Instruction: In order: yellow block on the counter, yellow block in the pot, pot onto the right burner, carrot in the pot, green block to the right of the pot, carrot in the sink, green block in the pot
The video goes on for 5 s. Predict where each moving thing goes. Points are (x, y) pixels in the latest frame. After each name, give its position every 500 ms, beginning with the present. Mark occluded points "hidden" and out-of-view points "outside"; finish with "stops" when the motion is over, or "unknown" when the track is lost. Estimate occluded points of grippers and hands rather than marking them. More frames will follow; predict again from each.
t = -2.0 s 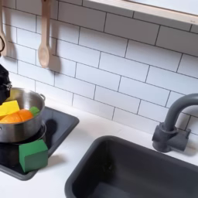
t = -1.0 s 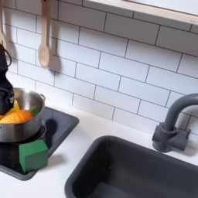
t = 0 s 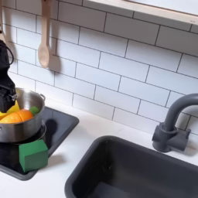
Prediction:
orange toy carrot: (19, 117) (19, 117) (19, 117) (19, 117) (19, 117) (18, 117) (18, 118) (19, 112) (21, 106) (23, 98) (27, 83)
gripper: outside outside (5, 98) (7, 100) (11, 105) (14, 111) (17, 115) (17, 117) (19, 110) (24, 86) (29, 72)

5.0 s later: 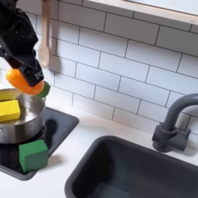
orange toy carrot: (27, 83) (51, 89) (79, 114) (98, 137) (113, 160) (115, 172) (117, 183) (119, 192) (119, 192) (121, 193) (123, 193)
gripper: (29, 72) (50, 73) (80, 98) (102, 122) (116, 146) (111, 153) (79, 130) (56, 117) (47, 122) (44, 130) (30, 143)

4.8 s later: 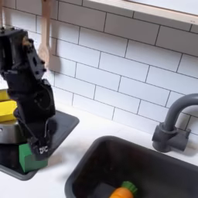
green block: (33, 156) (33, 156) (31, 157) (29, 158) (29, 158) (31, 159) (38, 161) (47, 164) (54, 170) stops
gripper: (35, 139) (27, 145) (26, 151) (24, 148) (19, 149) (24, 149) (32, 149) (42, 153) (52, 163) (53, 164) (50, 162)

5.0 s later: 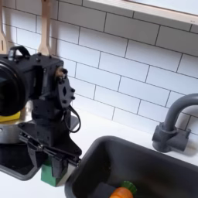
green block: (54, 170) (55, 169) (56, 167) (57, 163) (57, 162) (59, 163) (53, 156) (44, 148) (32, 129) (21, 109) (14, 100)
gripper: (50, 162) (51, 158) (47, 152) (54, 157) (58, 158) (58, 156) (58, 156) (46, 144) (29, 124) (17, 102) (11, 92)

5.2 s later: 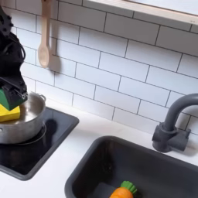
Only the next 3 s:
green block: (11, 97) (8, 118) (7, 123) (7, 123) (6, 124) stops
gripper: (8, 90) (4, 90) (1, 97) (3, 106) (4, 114) (4, 117) (8, 113)

